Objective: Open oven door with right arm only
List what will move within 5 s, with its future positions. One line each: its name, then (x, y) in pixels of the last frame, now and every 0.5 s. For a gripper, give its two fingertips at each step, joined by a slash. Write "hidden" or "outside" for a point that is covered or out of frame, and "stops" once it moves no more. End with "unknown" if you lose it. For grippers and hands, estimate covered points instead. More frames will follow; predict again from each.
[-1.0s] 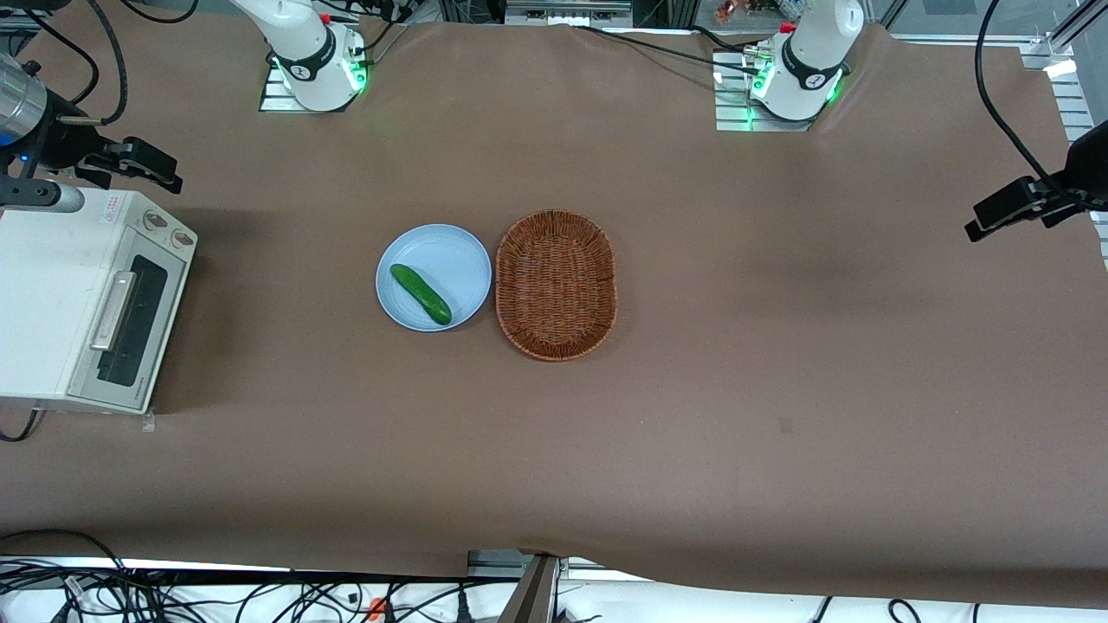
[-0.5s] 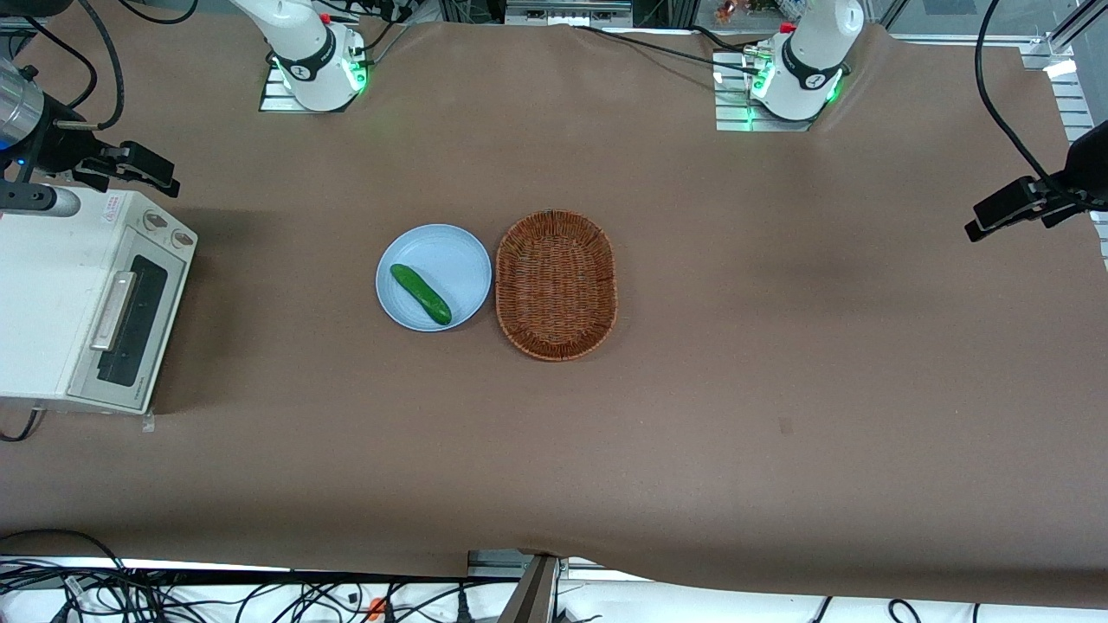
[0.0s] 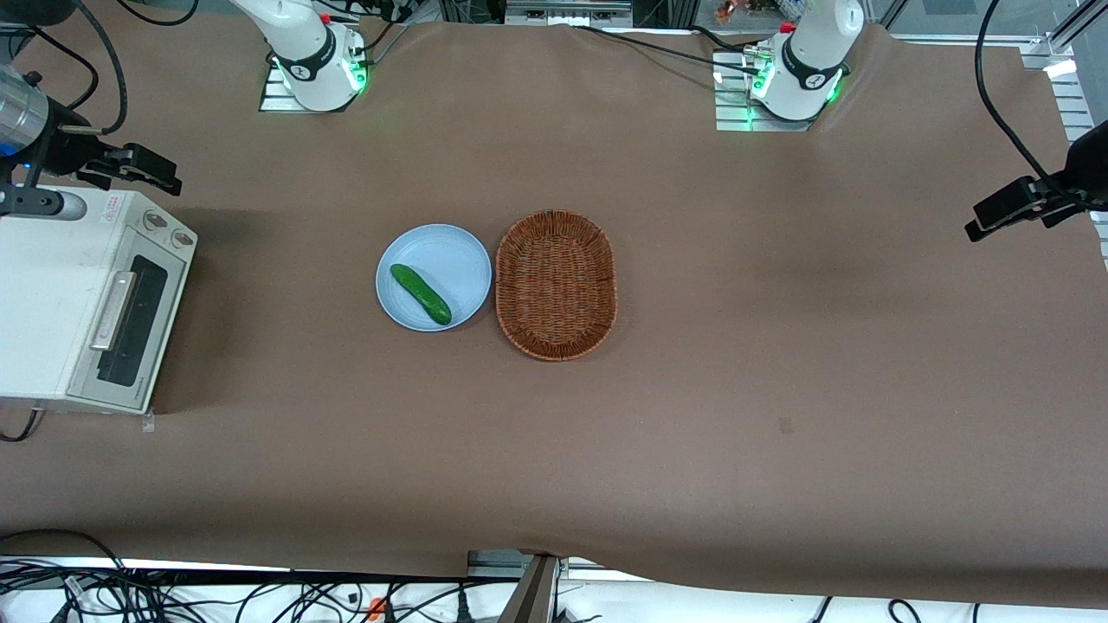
oven door with glass window: (132, 322) (132, 322) (132, 322) (132, 322) (132, 322) (132, 322) (133, 322) (156, 325) (186, 332) (204, 338) (208, 339)
gripper: (111, 185)/(175, 190) (97, 205)/(165, 214) (105, 270)/(148, 277) (109, 307)/(110, 307) (105, 312)/(105, 312) (104, 312)/(105, 312) (114, 314)/(115, 314) (164, 323)/(164, 323) (218, 338)/(218, 338) (246, 349)/(247, 349) (284, 340)/(284, 340)

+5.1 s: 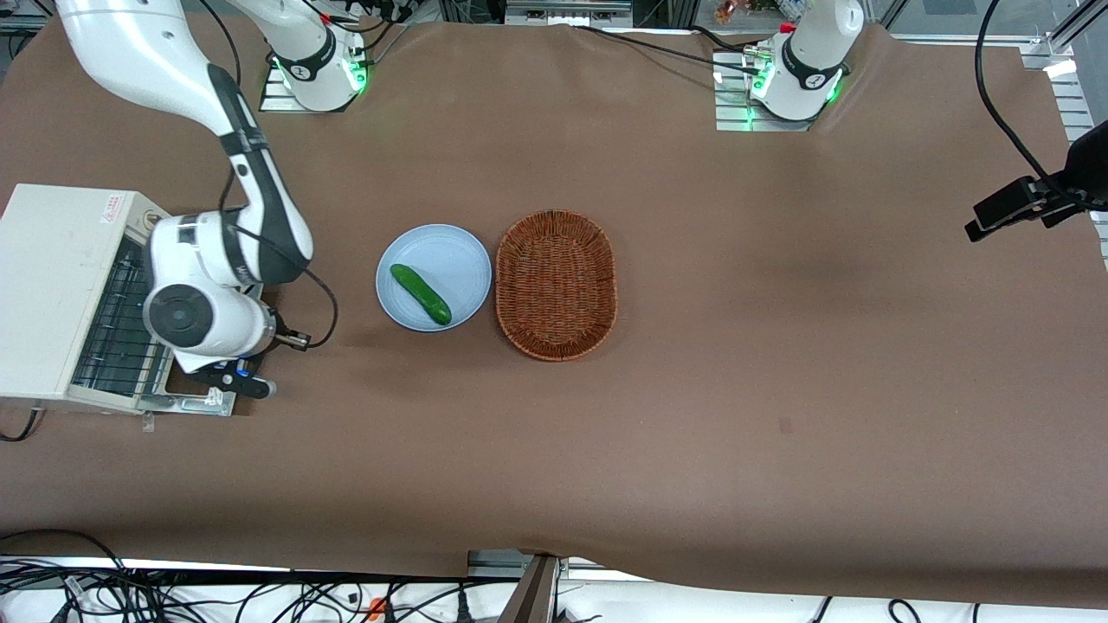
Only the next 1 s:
gripper: (285, 335)/(285, 335) (184, 297)/(208, 300) (63, 215)/(132, 221)

